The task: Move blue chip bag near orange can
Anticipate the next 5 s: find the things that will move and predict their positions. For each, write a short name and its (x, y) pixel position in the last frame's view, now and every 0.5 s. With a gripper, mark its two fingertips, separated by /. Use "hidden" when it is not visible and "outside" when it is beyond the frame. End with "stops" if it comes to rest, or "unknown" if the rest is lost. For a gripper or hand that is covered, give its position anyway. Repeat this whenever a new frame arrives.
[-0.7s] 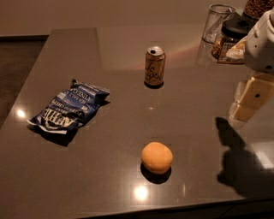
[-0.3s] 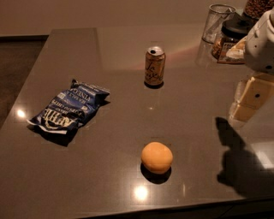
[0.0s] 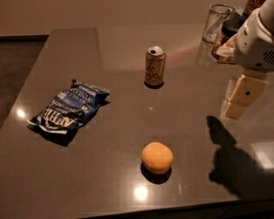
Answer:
blue chip bag: (71, 107) (71, 107) (71, 107) (71, 107) (71, 107) (71, 107) (71, 107) (73, 104) (86, 98) (102, 91) (110, 88)
robot gripper: (227, 121)/(218, 53) (193, 111)/(184, 46) (152, 103)/(142, 43) (111, 102)/(99, 45) (93, 111)/(81, 56) (86, 117)/(75, 68) (87, 116)/(78, 78) (92, 109)/(87, 91) (103, 96)/(100, 89) (114, 85)/(112, 81) (122, 82)/(120, 78)

